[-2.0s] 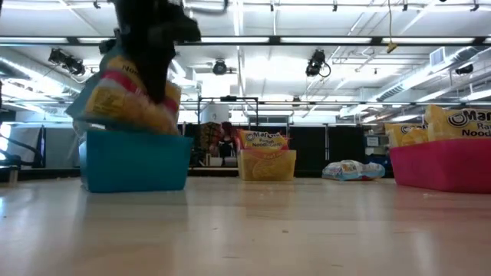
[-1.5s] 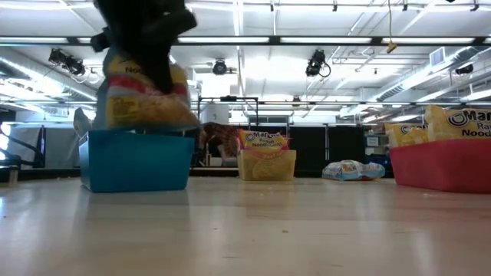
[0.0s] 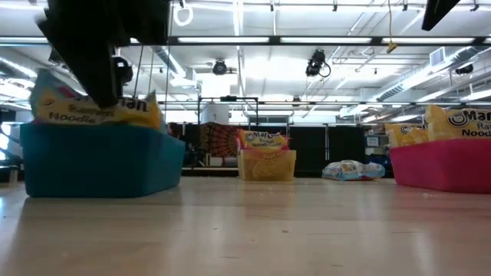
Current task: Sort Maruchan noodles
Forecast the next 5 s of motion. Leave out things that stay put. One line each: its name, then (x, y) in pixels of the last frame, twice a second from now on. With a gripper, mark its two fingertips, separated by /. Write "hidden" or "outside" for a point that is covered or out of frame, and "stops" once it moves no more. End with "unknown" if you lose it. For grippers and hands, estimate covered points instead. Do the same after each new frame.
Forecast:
yellow ramen packet with teal edges: (96, 132) (81, 129) stops
yellow ramen packet with teal edges: hidden hidden hidden hidden hidden hidden (351, 29) (336, 20) (311, 19) (293, 16) (240, 18)
robot's left gripper: (118, 125)/(110, 112) (121, 104)/(101, 75) (135, 64)/(123, 33) (159, 59)/(155, 36) (161, 58)/(156, 37) (144, 20)/(137, 3) outside outside outside (287, 8)/(273, 14) (244, 25)/(237, 25)
robot's right gripper: (441, 16)/(428, 31) outside/(475, 13) outside outside outside outside outside outside outside outside outside

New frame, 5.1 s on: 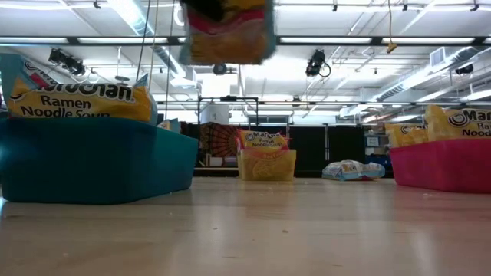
teal plastic bin: (94, 160) (94, 160) (94, 160) (94, 160) (100, 160) (113, 160) (120, 160) stops
yellow ramen packet with teal edges: (81, 129) (81, 129) (81, 129) (81, 129) (86, 128) (100, 125) (107, 123) (100, 123) (101, 125) (105, 126) (105, 126)
yellow ramen packet with teal edges: (228, 18) (161, 25) (150, 43) (138, 61) (138, 86) (142, 115) (145, 127) (134, 129) stops
yellow ramen packet with teal edges: (353, 170) (353, 170) (353, 170) (353, 170) (353, 170) (353, 170) (353, 170) (353, 170) (354, 170) (354, 169) (331, 146)
yellow ramen packet with teal edges: (140, 150) (140, 150) (140, 150) (140, 150) (140, 150) hidden (170, 143) (168, 143) stops
robot's left gripper: (228, 24)/(222, 22) (166, 33)/(164, 26) (154, 65)/(149, 58) (147, 71)/(139, 62) (128, 96)/(119, 90) (150, 107)/(144, 102) (131, 155)/(118, 149) (161, 123)/(138, 108) (166, 128)/(162, 116) (163, 101)/(161, 85) (188, 37)/(189, 21)
robot's right gripper: outside outside (298, 23)/(300, 37) (262, 27)/(266, 40) (262, 39)/(267, 52) (263, 40)/(269, 52) (297, 48)/(302, 61) (346, 116)/(355, 115) (339, 170)/(354, 165) (342, 170)/(351, 167) (328, 135)/(328, 135)

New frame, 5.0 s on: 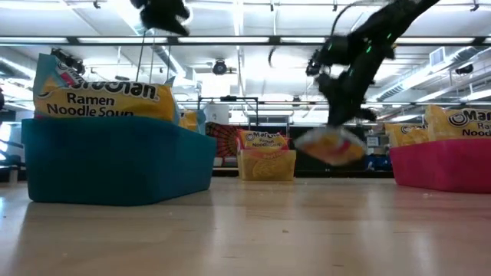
teal plastic bin: (118, 160) (118, 160) (118, 160) (118, 160) (118, 160) (118, 160) (118, 160) (118, 160) (119, 160) (118, 160) (107, 160)
yellow ramen packet with teal edges: (105, 126) (105, 126) (105, 126) (105, 126) (105, 126) (105, 126) (105, 126) (105, 126) (106, 127) (106, 130) (98, 135)
yellow ramen packet with teal edges: (134, 132) (134, 132) (134, 132) (134, 132) (134, 132) (134, 132) (134, 132) (134, 132) (135, 133) (140, 140) hidden
yellow ramen packet with teal edges: (331, 146) (327, 59) hidden hidden hidden hidden (178, 31) (117, 48) (119, 82) (125, 113) (114, 119)
yellow ramen packet with teal edges: (164, 143) (164, 143) (164, 143) (164, 143) (164, 143) (164, 143) (164, 143) (164, 143) (164, 144) (161, 145) (145, 147)
robot's left gripper: (188, 37)/(189, 21) outside outside outside outside outside (189, 37)/(186, 24) (123, 60)/(113, 46) (124, 102)/(111, 96) (134, 139)/(126, 136) (137, 131)/(131, 136)
robot's right gripper: (328, 135)/(328, 135) (328, 44)/(328, 45) outside outside outside outside outside outside outside outside outside

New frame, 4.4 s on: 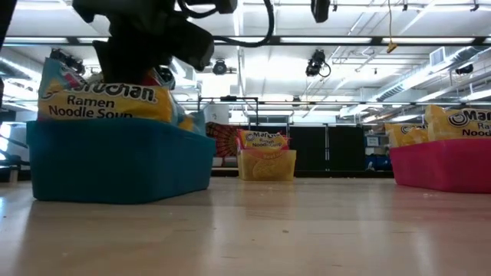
teal plastic bin: (120, 160) (109, 160) (98, 160) (91, 160) (91, 160) (93, 160) (95, 160) (99, 161) (101, 161) (98, 161) (94, 161)
yellow ramen packet with teal edges: (107, 129) (100, 134) (92, 139) (87, 143) (87, 143) (88, 143) (91, 142) (97, 142) (98, 143) (91, 143) (84, 144)
yellow ramen packet with teal edges: (140, 140) hidden hidden hidden hidden hidden hidden (125, 147) (126, 149) (122, 149) (119, 149)
yellow ramen packet with teal edges: (127, 111) (116, 118) (105, 125) (99, 129) (101, 130) (100, 128) (97, 120) (97, 116) (100, 124) (98, 129) (97, 134)
yellow ramen packet with teal edges: (164, 145) (148, 147) (132, 148) (122, 150) (122, 150) (125, 150) (129, 150) (133, 150) (136, 150) (134, 150) (131, 150)
robot's left gripper: (132, 134)/(124, 131) (146, 132)/(141, 137) (91, 144)/(79, 149) (105, 118)/(92, 115) (126, 99)/(128, 87) (89, 131)/(92, 123) (107, 134)/(106, 133) (113, 109)/(113, 109) (115, 111)/(114, 110) (118, 79)/(117, 73) (131, 122)/(131, 121)

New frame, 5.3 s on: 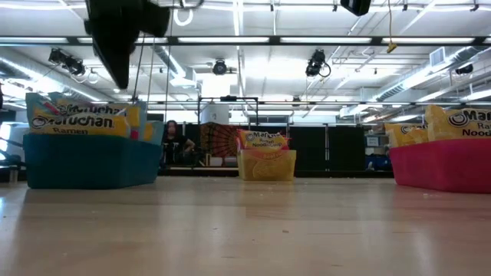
teal plastic bin: (92, 161) (77, 161) (68, 161) (78, 160) (78, 160) (78, 160) (78, 160) (137, 162) (165, 163) (170, 163) (170, 163)
yellow ramen packet with teal edges: (80, 144) (56, 143) (46, 136) (80, 113) (77, 116) (77, 116) (77, 116) (141, 124) (173, 129) stops
yellow ramen packet with teal edges: (117, 149) (106, 148) (99, 147) (107, 149) (107, 149) (107, 149) (107, 149) hidden (161, 149) (166, 147) (166, 147)
yellow ramen packet with teal edges: (96, 136) (80, 134) (72, 133) (90, 137) (90, 137) (90, 137) (90, 137) hidden hidden hidden hidden
yellow ramen packet with teal edges: (130, 150) (122, 149) (116, 149) (118, 150) (118, 150) (118, 150) (118, 150) hidden (152, 149) (157, 147) (157, 147)
robot's left gripper: (123, 90)/(124, 89) (57, 107)/(52, 107) (17, 93)/(17, 93) (83, 82)/(83, 81) (71, 90)/(71, 89) outside outside (97, 128)/(99, 127) (135, 147)/(138, 147) (140, 134)/(143, 134) (121, 110)/(124, 108)
robot's right gripper: outside outside outside outside outside outside outside outside outside (272, 30)/(279, 49) (224, 108)/(235, 110)

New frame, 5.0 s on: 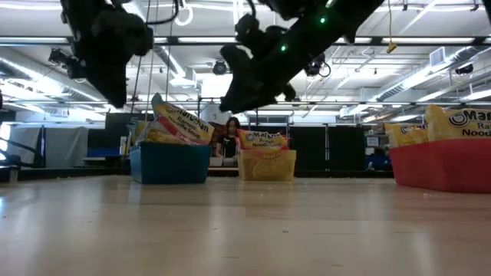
teal plastic bin: (170, 163) (170, 163) (170, 163) (180, 163) (180, 163) (180, 163) (185, 163) (194, 163) (196, 162) (196, 161) (163, 163)
yellow ramen packet with teal edges: (177, 130) (177, 130) (177, 130) (193, 126) (193, 126) (193, 126) (188, 132) (194, 134) (195, 134) (195, 133) (166, 130)
yellow ramen packet with teal edges: (166, 147) (166, 147) (166, 147) (176, 144) (176, 144) (176, 144) (181, 146) (202, 148) (206, 148) (207, 147) (180, 149)
yellow ramen packet with teal edges: hidden hidden hidden (187, 142) (187, 142) (187, 142) (185, 143) (197, 144) (199, 143) (199, 142) (171, 143)
yellow ramen packet with teal edges: (157, 147) (157, 147) (157, 147) (160, 146) (160, 146) (160, 146) (171, 147) (209, 150) (217, 150) (218, 149) (190, 150)
robot's left gripper: (121, 110)/(124, 108) (127, 107)/(131, 107) (148, 148)/(151, 148) (152, 141)/(152, 141) (139, 61)/(139, 61) (176, 122)/(176, 122) (182, 153)/(182, 153) (166, 144)/(166, 144) (140, 120)/(140, 118) (160, 149)/(161, 149) (135, 66)/(135, 62)
robot's right gripper: (224, 108)/(235, 110) (222, 153)/(236, 149) (209, 164)/(223, 162) (209, 162)/(224, 162) (243, 157)/(256, 157) (237, 159)/(235, 150) (219, 139)/(215, 136) (227, 105)/(223, 109) (249, 85)/(246, 89) (252, 85)/(248, 90) (259, 106)/(258, 109)

